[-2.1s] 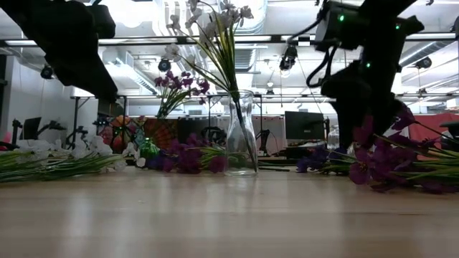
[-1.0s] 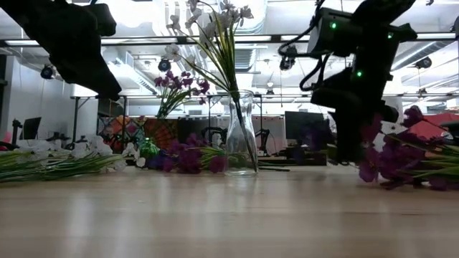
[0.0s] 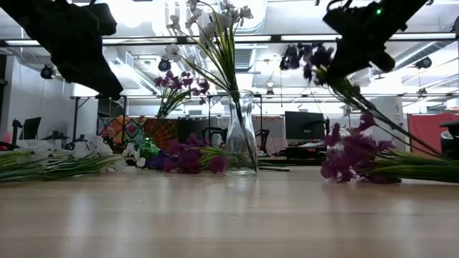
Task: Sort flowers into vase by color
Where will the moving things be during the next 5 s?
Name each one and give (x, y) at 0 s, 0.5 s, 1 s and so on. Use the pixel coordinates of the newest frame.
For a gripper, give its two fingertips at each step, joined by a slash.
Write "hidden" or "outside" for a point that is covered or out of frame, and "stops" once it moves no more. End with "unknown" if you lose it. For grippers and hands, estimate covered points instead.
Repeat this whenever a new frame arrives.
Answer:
dark blue flower bunch: (346, 90) (317, 44) (298, 36) (306, 34) (324, 38) (335, 42) (334, 48) (334, 53) (336, 66) (339, 81) (342, 93)
robot's left gripper: (119, 97)/(121, 91) (130, 72)/(130, 65) (124, 68)/(123, 62) (117, 74)/(116, 72) (112, 78)/(111, 76) (112, 78)/(111, 76) (112, 78)/(112, 76) (112, 78)/(112, 76) (112, 78)/(112, 76) (109, 82)/(111, 79) (101, 92)/(103, 88)
robot's right gripper: (327, 77)/(329, 78) (306, 29)/(307, 30) (293, 14)/(294, 15) (305, 20)/(306, 21) (324, 26)/(325, 26) (336, 29)/(337, 29) (331, 40)/(332, 40) (330, 46)/(331, 46) (329, 54)/(337, 55) (333, 61)/(345, 63) (340, 66)/(357, 71)

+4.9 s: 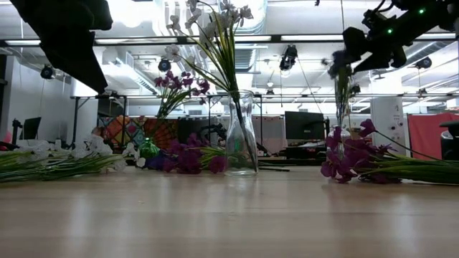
robot's left gripper: (102, 91)/(104, 88) (96, 96)/(98, 92) (68, 103)/(69, 95) (56, 99)/(57, 88) (38, 109)/(44, 98) (45, 123)/(46, 116) (41, 118)/(36, 106) (40, 128)/(43, 117) (51, 140)/(63, 135) (46, 163)/(60, 166) (45, 169)/(60, 175)
robot's right gripper: (338, 66)/(355, 70) (340, 62)/(357, 69) (338, 50)/(351, 64) (339, 27)/(345, 52) (340, 24)/(340, 55) (346, 64)/(354, 95) (356, 77)/(368, 107) (422, 91)/(437, 109) (423, 90)/(437, 108) (421, 90)/(436, 109) (417, 89)/(430, 108)

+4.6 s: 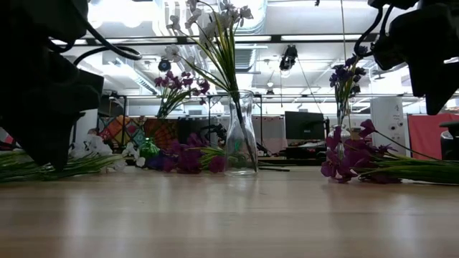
white flower bunch: (70, 161) (75, 161) (79, 161) (91, 157) (100, 137) (99, 105) (86, 76) (71, 44) (61, 40) hidden hidden
white flower bunch: (43, 160) (44, 160) (44, 161) (46, 161) (51, 160) (59, 159) (68, 151) (63, 139) (69, 163) stops
robot's left gripper: (45, 164)/(59, 168) (45, 171)/(59, 177) (52, 175)/(60, 178) (46, 176)/(46, 177) (42, 142)/(43, 142) (38, 107)/(39, 107) (6, 63)/(6, 62) outside outside outside outside
robot's right gripper: (421, 90)/(435, 109) (416, 90)/(430, 109) (416, 90)/(430, 109) (416, 90)/(428, 109) (415, 89)/(425, 109) (409, 90)/(419, 109) (406, 88)/(415, 108) (406, 88)/(415, 108) (407, 88)/(414, 108) (368, 67)/(368, 91) (349, 40)/(342, 66)

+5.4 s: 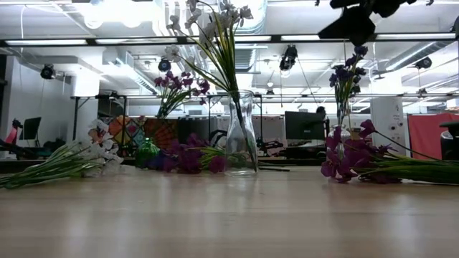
white flower bunch: hidden (180, 25) (192, 28) (205, 32) (226, 32) (250, 32) (270, 30) (254, 30) (242, 32) (240, 34) (245, 43)
robot's left gripper: outside outside outside outside outside outside outside outside (132, 32)/(119, 17) stops
robot's right gripper: (329, 4)/(318, 33) outside outside outside outside outside outside outside outside outside outside/(235, 1)

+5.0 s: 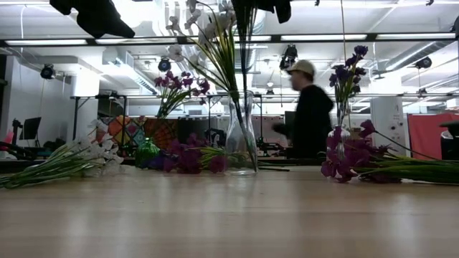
white flower bunch: (245, 43) (247, 56) (252, 58) (256, 60) (258, 62) stops
robot's left gripper: (132, 34)/(120, 20) (133, 34)/(122, 21) (134, 34)/(124, 21) (134, 33)/(124, 20) (135, 35)/(125, 22) (135, 35)/(125, 22) (128, 47)/(121, 32) (78, 88)/(77, 76) (97, 67)/(92, 51) (115, 32)/(105, 11) (120, 28)/(111, 8)
robot's right gripper: outside/(235, 1) outside/(247, 13) outside/(255, 13) outside/(263, 19) (266, 8)/(273, 30) (283, 0)/(291, 26) outside/(308, 13) (355, 43)/(364, 60) (437, 106)/(424, 114) (450, 157)/(436, 155) (450, 179)/(441, 174)

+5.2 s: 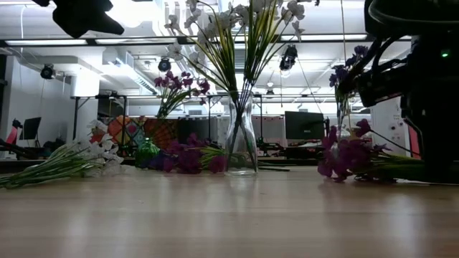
magenta flower bunch: (384, 161) (378, 137) (379, 41) (252, 8) (179, 25) (174, 25) (167, 25) (148, 25) (130, 19) (129, 25) (134, 39)
robot's left gripper: (121, 30)/(112, 11) (132, 15)/outside (142, 5)/outside outside outside outside outside outside outside outside (138, 53)/(138, 52)
robot's right gripper: (440, 172)/(436, 170) (432, 150)/(431, 151) outside outside outside outside outside outside outside outside outside

